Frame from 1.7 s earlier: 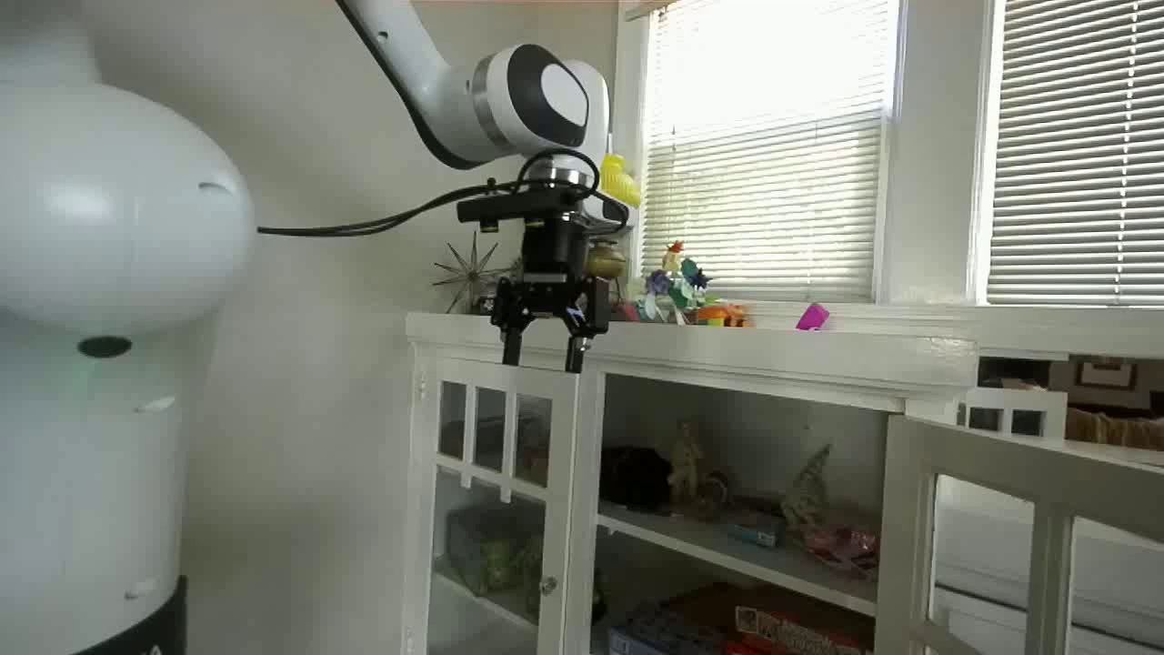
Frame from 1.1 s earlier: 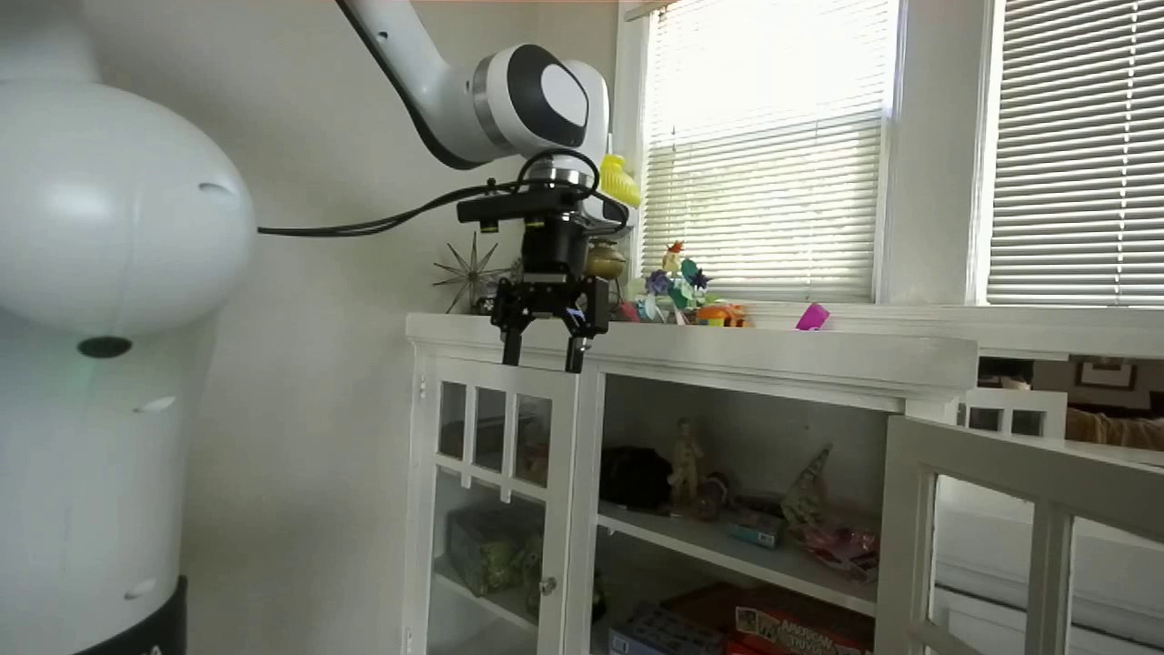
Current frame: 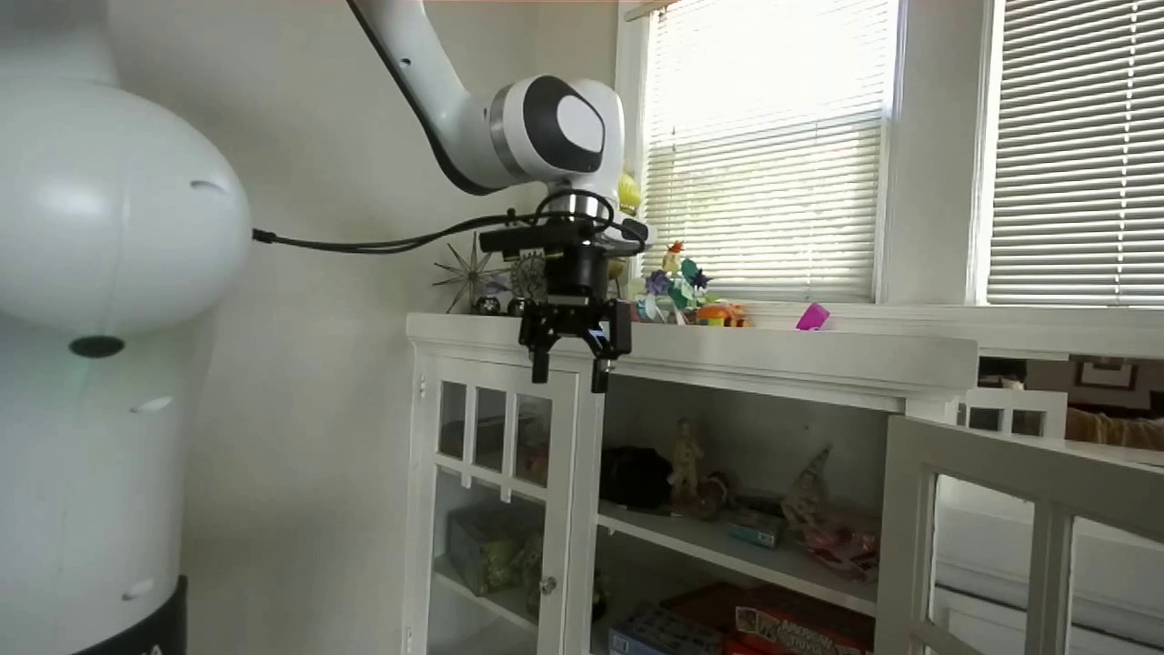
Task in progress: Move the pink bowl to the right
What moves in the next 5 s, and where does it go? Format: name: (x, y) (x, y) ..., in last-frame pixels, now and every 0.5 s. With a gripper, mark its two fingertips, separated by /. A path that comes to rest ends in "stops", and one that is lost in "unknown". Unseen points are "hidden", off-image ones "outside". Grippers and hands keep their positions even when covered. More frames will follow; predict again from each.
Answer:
gripper: (601, 392)/(545, 384) (637, 403)/(581, 395) (747, 317)/(682, 329) (825, 267)/(761, 283) (829, 267)/(766, 283) (829, 277)/(766, 290) (845, 273)/(783, 283) (855, 281)/(796, 290) stops

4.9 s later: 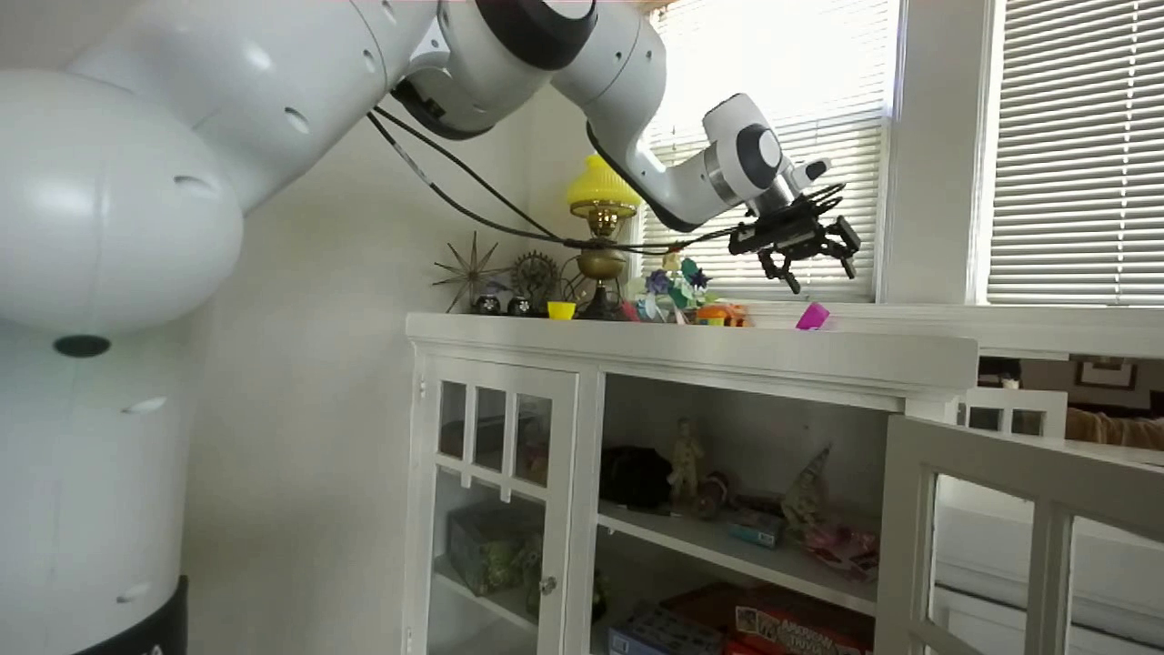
gripper: (849, 275)/(799, 290) (848, 288)/(799, 304) (842, 295)/(815, 305) (832, 299)/(831, 299) (841, 296)/(831, 300) (882, 271)/(843, 288) (902, 276)/(848, 290) (884, 286)/(834, 293) (880, 299)/(831, 303) stops

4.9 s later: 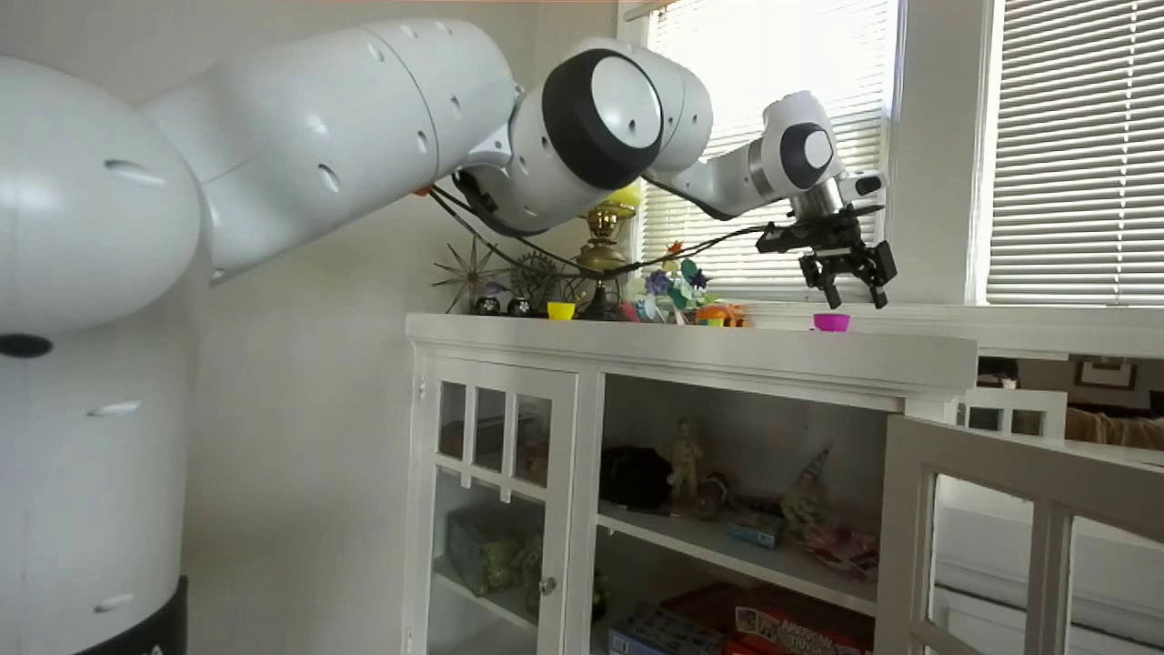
pink bowl: (831, 322) (831, 322) (831, 322) (831, 322) (831, 322) (831, 322) (831, 322) (831, 322) (831, 322) (832, 321) (821, 300)
gripper: (881, 305)/(839, 306) (882, 308)/(841, 309) (880, 310)/(842, 310) (878, 309)/(840, 309) (883, 307)/(844, 306) (876, 307)/(838, 304) (872, 311)/(836, 308) (872, 315)/(837, 312) (857, 320)/(846, 319) (851, 319)/(848, 318) (840, 295)/(837, 295)

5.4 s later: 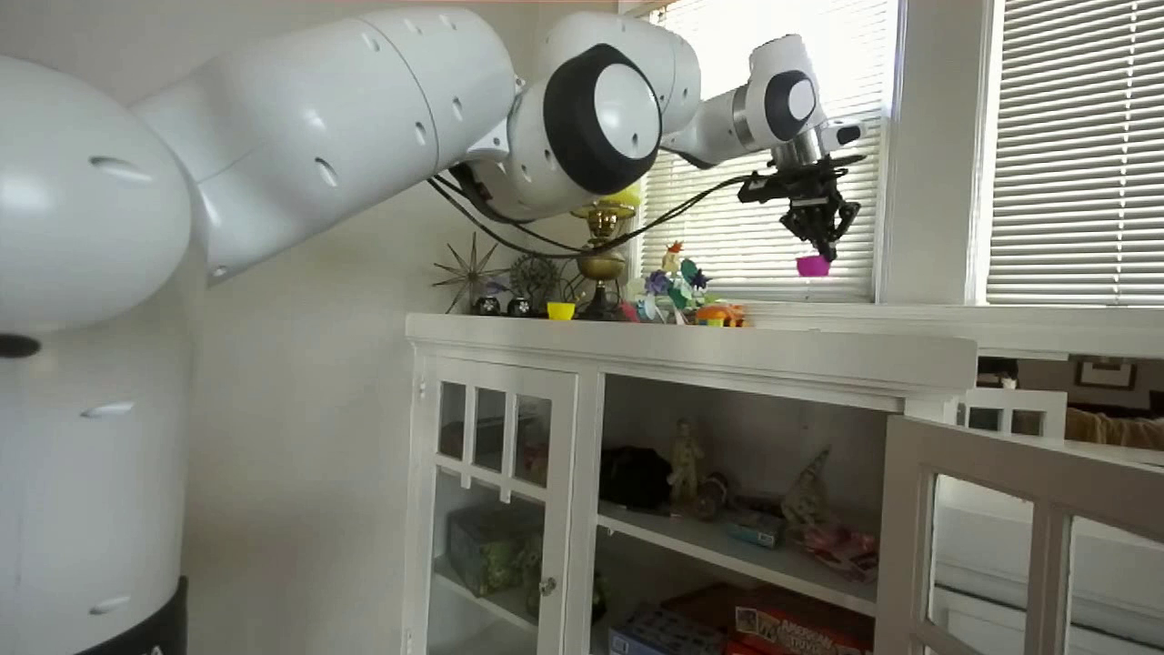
pink bowl: (813, 266) (787, 235) (754, 222) (735, 211) (726, 198) (723, 192) (713, 192) (702, 194) (698, 196) stops
gripper: (832, 260)/(829, 260) (808, 229)/(805, 229) (772, 218)/(769, 218) (754, 208)/(751, 208) (747, 195)/(744, 195) (743, 186)/(740, 187) (744, 189)/(741, 189) (724, 193)/(720, 194) (719, 194)/(716, 194) (714, 194)/(711, 194) (708, 196)/(704, 196)

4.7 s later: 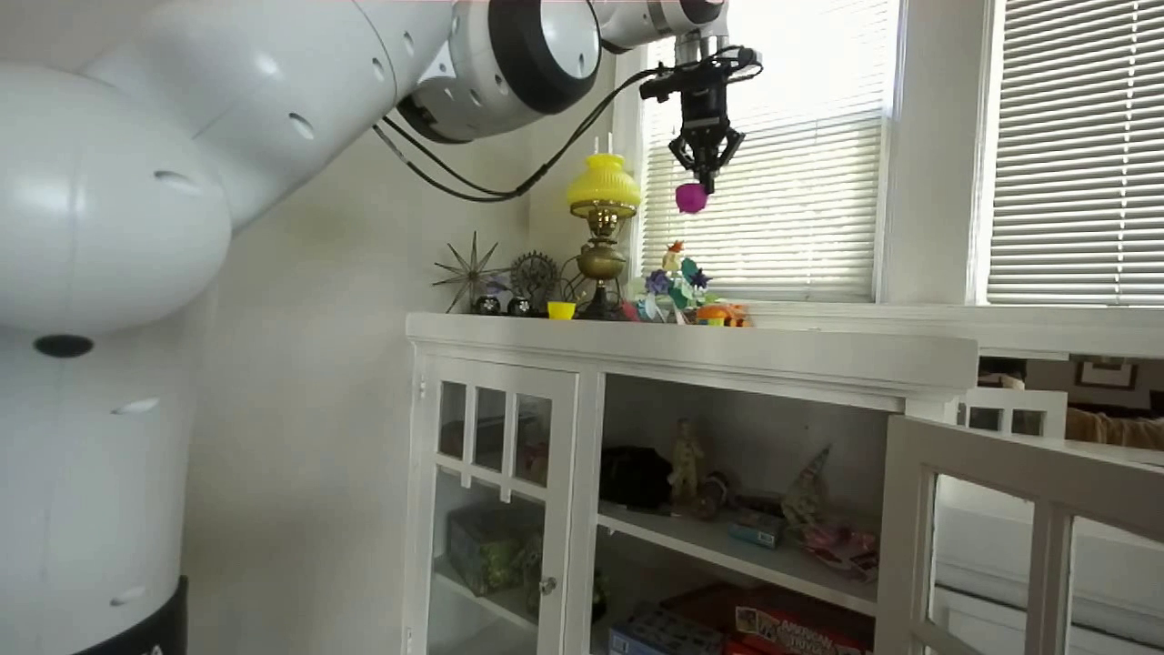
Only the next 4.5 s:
pink bowl: (691, 198) (688, 201) (709, 214) (768, 245) (827, 276) (868, 295) (901, 309) (908, 320) stops
gripper: (710, 195)/(707, 195) (706, 197)/(703, 198) (718, 201)/(715, 201) (785, 229)/(781, 229) (852, 271)/(848, 271) (908, 288)/(904, 288) (931, 300)/(927, 300) (936, 315)/(926, 315) (933, 272)/(891, 275) (833, 205)/(782, 203)

